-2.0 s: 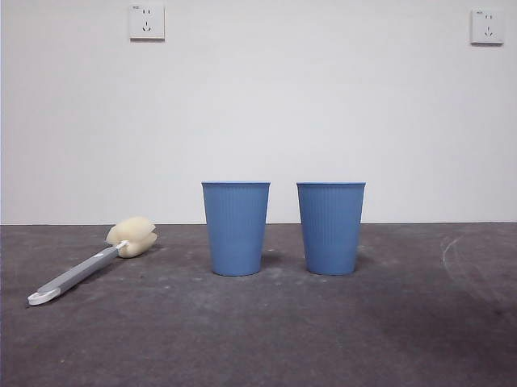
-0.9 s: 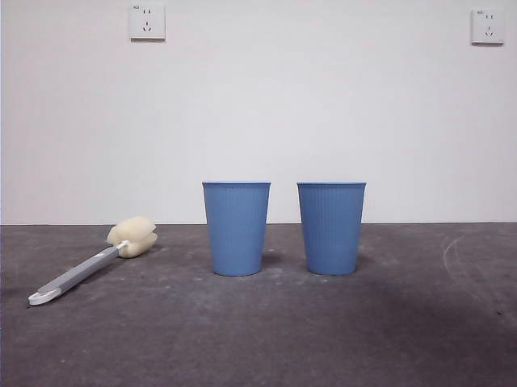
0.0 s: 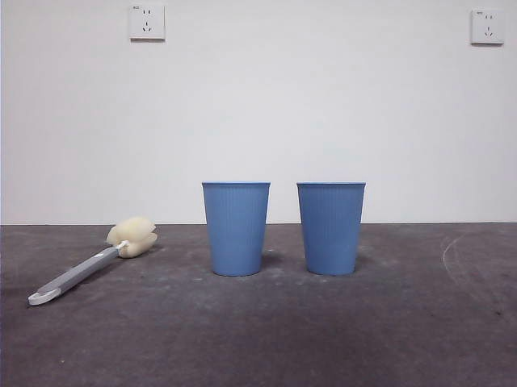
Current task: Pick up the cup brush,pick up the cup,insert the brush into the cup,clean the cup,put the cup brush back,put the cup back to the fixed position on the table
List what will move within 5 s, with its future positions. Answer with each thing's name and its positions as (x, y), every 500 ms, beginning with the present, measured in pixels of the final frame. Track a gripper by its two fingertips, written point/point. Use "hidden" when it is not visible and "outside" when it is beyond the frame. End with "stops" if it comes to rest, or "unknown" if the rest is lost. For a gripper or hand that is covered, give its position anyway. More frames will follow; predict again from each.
sponge cup brush with gray handle: (100, 257) (100, 257) (100, 257) (100, 257) (100, 257) (100, 257) (100, 257) (105, 257) (113, 213) (114, 104) (98, 48)
left gripper: outside outside outside outside (59, 190)/(0, 187) (103, 264)/(29, 260) (97, 293)/(32, 286) (74, 293)/(49, 287) (69, 243)/(52, 239) (63, 122)/(48, 120) outside

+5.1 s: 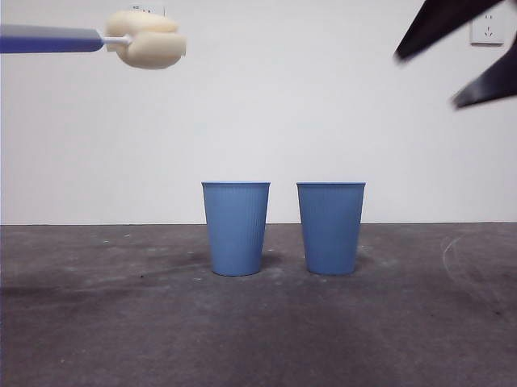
sponge cup brush with gray handle: (94, 40) (95, 49) (97, 55) (99, 57) (100, 61) (105, 70) (127, 108) (165, 162) (204, 188) (213, 229) (219, 236)
blue ribbed plastic cup: (330, 227) (330, 227) (330, 227) (330, 227) (332, 225) (348, 203) (398, 182) (445, 192) (425, 197) (368, 252) (334, 242)
right gripper: (398, 58)/(455, 104) (344, 180)/(407, 191) (318, 229)/(381, 235) (304, 244)/(362, 248) (301, 247)/(350, 249) (321, 231)/(365, 232) (398, 224)/(433, 216) (486, 246)/(497, 227) (477, 249)/(480, 230) (434, 309)/(430, 282) (400, 298)/(393, 273)

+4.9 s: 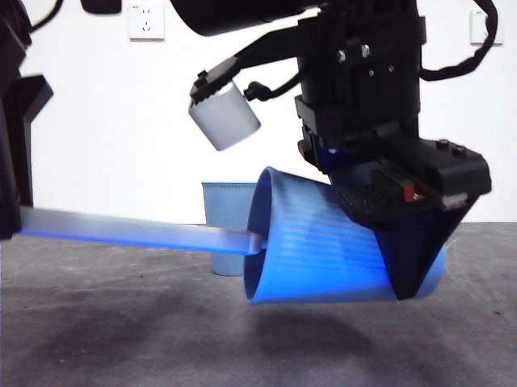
sponge cup brush with gray handle: (226, 239) (189, 226) (161, 221) (183, 227) (186, 243) (163, 223) (145, 188) (139, 120) (98, 12) (84, 89) (114, 217)
blue ribbed plastic cup: (339, 243) (314, 237) (311, 237) (299, 233) (292, 234) (292, 233) (300, 220) (357, 89) (414, 4) hidden hidden
left gripper: (6, 238)/(24, 226) outside outside outside outside outside outside outside (10, 22)/(0, 20) (48, 112)/(26, 109) (85, 241)/(64, 237)
right gripper: (406, 298)/(398, 273) (377, 298)/(375, 273) (371, 298)/(370, 273) (356, 295)/(357, 271) (349, 297)/(351, 272) (349, 297)/(351, 272) (351, 283)/(355, 260) (377, 140)/(398, 125) outside outside outside

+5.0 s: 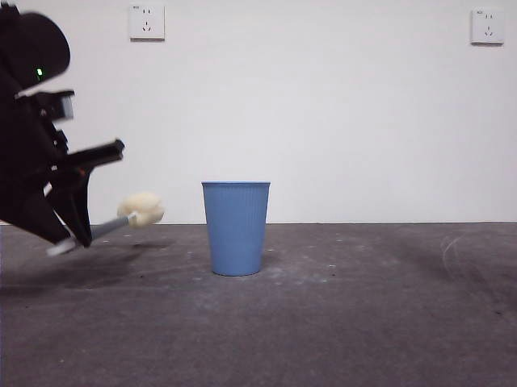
sponge cup brush with gray handle: (115, 222) (124, 245) (121, 250) stops
blue ribbed plastic cup: hidden hidden hidden hidden (378, 61) (362, 161) (348, 208) (340, 226) stops
left gripper: (86, 246)/(65, 243) (100, 271)/(78, 269) (104, 262)/(69, 264) (115, 165)/(56, 181) (91, 39)/(35, 71) (72, 17)/(17, 55) (72, 19)/(18, 55) (73, 22)/(19, 57) (69, 27)/(16, 60) (69, 27)/(16, 61) (61, 30)/(12, 77)
right gripper: outside outside outside outside outside (332, 193)/(376, 191) (320, 235)/(362, 234) (312, 252)/(355, 250) (313, 271)/(364, 264) (355, 252)/(410, 249) (446, 72)/(499, 125)

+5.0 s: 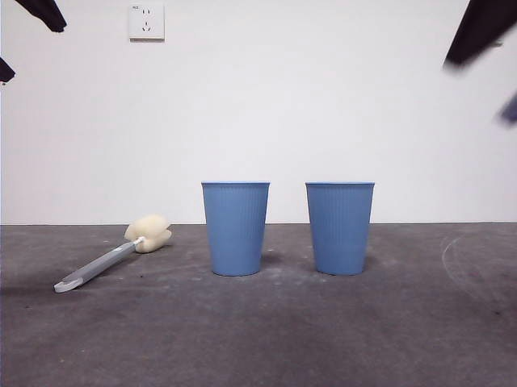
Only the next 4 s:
left gripper: (61, 30)/(11, 77) (59, 13)/(19, 71) (87, 0)/(38, 45) (93, 0)/(45, 40) (109, 0)/(62, 27) outside outside outside outside

